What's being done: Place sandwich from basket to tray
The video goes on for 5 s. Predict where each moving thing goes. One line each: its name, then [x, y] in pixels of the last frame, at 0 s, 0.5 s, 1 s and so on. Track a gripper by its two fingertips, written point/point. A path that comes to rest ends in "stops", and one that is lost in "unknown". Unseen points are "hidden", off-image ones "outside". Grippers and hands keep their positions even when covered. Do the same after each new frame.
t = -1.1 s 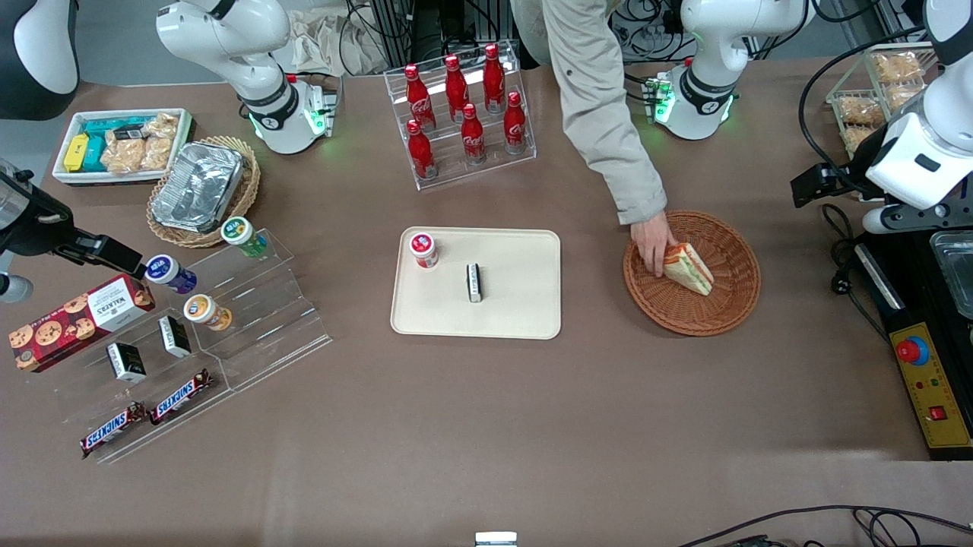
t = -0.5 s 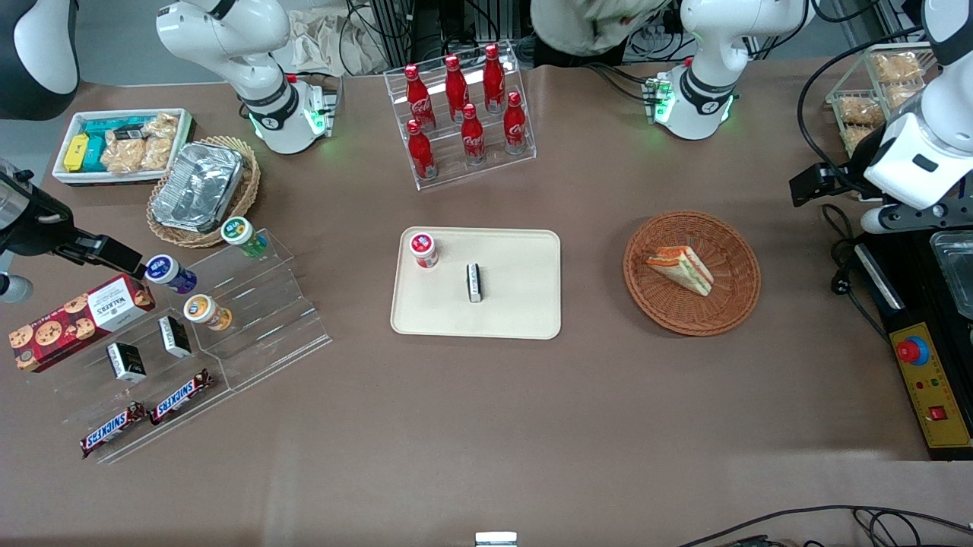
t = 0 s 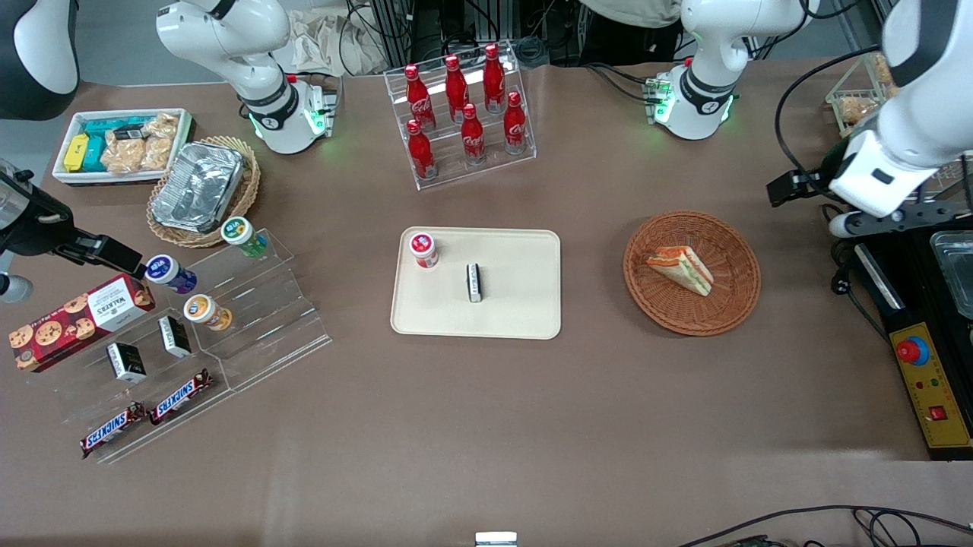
wrapped triangular sandwich: [681, 269] [681, 269] [681, 269] [681, 269] [681, 269] [681, 269] [685, 268] [698, 263] [741, 248] [762, 235] [732, 233]
gripper: [775, 202]/[831, 193] [730, 220]/[776, 207] [708, 228]/[744, 204] [692, 262]/[718, 232] [676, 273]/[697, 242] [670, 271]/[687, 246] [673, 264]/[678, 257] [692, 254]/[696, 248] [737, 235]/[743, 229] [767, 222]/[774, 216] [730, 217]/[737, 211]

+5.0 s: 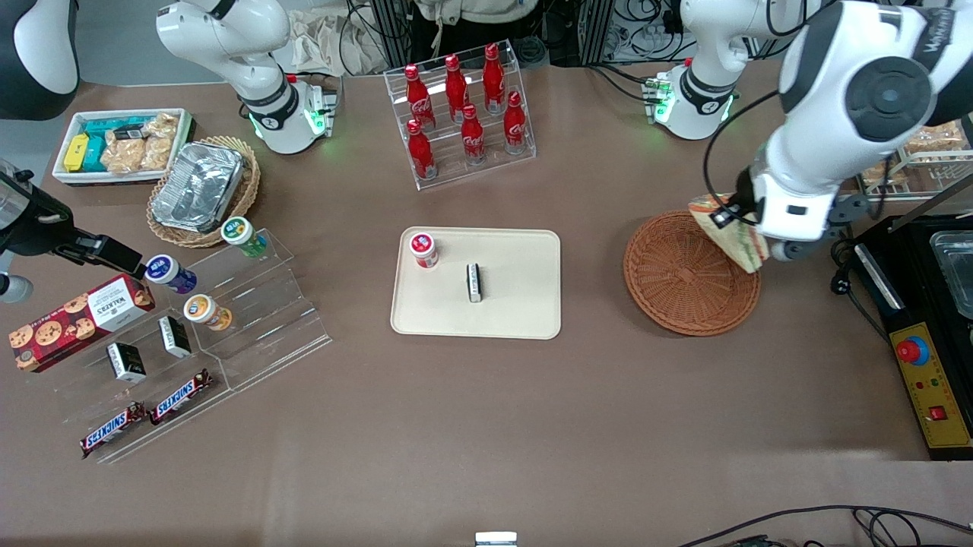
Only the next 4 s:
wrapped triangular sandwich: [730, 232] [670, 228] [593, 261] [538, 285] stops
gripper: [726, 216]/[734, 211] [669, 210]/[676, 206] [582, 238]/[590, 236] [529, 258]/[536, 257] [531, 270]/[538, 269] [522, 273]/[548, 268] [577, 273]/[619, 255] [693, 249]/[742, 231] [756, 229]/[812, 219]

